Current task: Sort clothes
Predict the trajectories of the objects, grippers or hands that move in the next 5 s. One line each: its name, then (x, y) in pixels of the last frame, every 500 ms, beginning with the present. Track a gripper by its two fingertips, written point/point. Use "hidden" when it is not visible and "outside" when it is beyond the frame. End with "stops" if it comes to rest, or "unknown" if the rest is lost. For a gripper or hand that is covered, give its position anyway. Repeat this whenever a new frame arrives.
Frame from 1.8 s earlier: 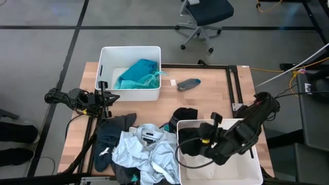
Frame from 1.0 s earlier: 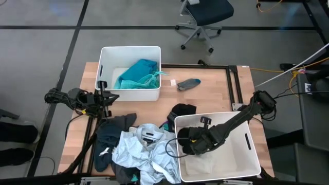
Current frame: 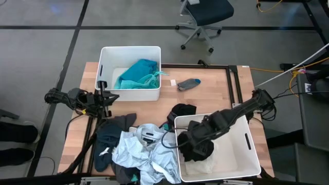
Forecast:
robot's right gripper: (198, 143)/(201, 136) (184, 110)/(186, 102) (181, 116)/(182, 108) (185, 122)/(186, 115) (176, 108)/(179, 101) (169, 102)/(172, 96) (171, 111)/(175, 106) (172, 114)/(176, 109) (171, 118)/(174, 114) (172, 116)/(175, 111) (173, 113)/(173, 113)

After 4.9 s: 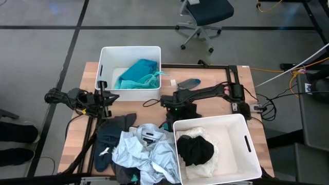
black garment with striped band: (182, 113) (172, 110) (166, 106) (173, 98) (183, 91) (198, 106) (203, 132) (199, 135) (200, 135) stops
robot's right gripper: (173, 114)/(173, 113) (167, 105)/(167, 105) (167, 93)/(167, 93) (178, 84)/(178, 84) (194, 77)/(194, 77) (210, 90)/(210, 90) (219, 115)/(219, 115) (208, 127)/(208, 127) (213, 129)/(213, 129) (222, 128)/(222, 128) (221, 129)/(224, 125)

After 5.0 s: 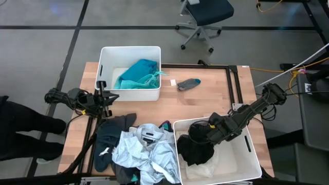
light blue shirt: (149, 153) (149, 153) (149, 153) (149, 153) (149, 153) (149, 153) (149, 153) (149, 154) (149, 153) (148, 151) (148, 146)
robot's right gripper: (221, 129)/(224, 125) (215, 135)/(220, 129) (194, 111)/(198, 104) (185, 84)/(190, 77) (164, 100)/(167, 93) (151, 131)/(151, 123) (154, 138)/(153, 131) (153, 138)/(153, 131) (156, 136)/(156, 130) (152, 126)/(152, 126) (145, 113)/(145, 113)

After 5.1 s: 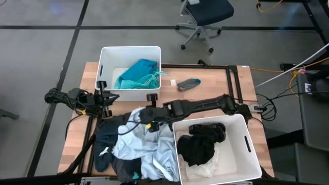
light blue shirt: (148, 144) (148, 126) (148, 98) (149, 101) (151, 104) (152, 107) stops
robot's right gripper: (144, 110)/(144, 110) (145, 85)/(145, 85) (143, 42)/(143, 42) (143, 20)/(143, 19) (135, 54)/(135, 54) (143, 67)/(145, 59) (159, 96)/(162, 87) (159, 109)/(163, 101) (155, 112)/(159, 105) (155, 108)/(157, 103) (149, 96)/(149, 96)

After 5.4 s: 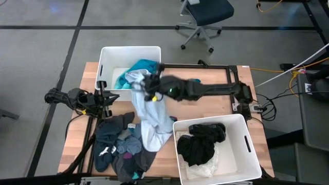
light blue shirt: (152, 108) (143, 73) (144, 80) (146, 86) (146, 86) (146, 85) (145, 84) (143, 81) (144, 76) (145, 73) (145, 72)
robot's right gripper: (141, 74)/(141, 74) (142, 31)/(142, 31) (136, 51)/(137, 51) (141, 63)/(145, 56) (156, 100)/(158, 90) (160, 110)/(162, 101) (149, 109)/(152, 100) (138, 90)/(141, 81) (139, 52)/(145, 44) (144, 68)/(148, 60) (160, 91)/(163, 81)

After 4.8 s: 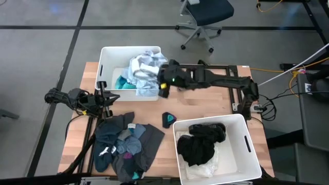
robot's right gripper: (156, 82)/(159, 72) (163, 97)/(166, 88) (159, 95)/(162, 86) (160, 91)/(161, 90) (160, 79)/(160, 79) (147, 68)/(147, 67) (144, 74)/(145, 71) (154, 65)/(160, 58) (156, 78)/(160, 71) (160, 70)/(167, 63) (158, 62)/(165, 58)

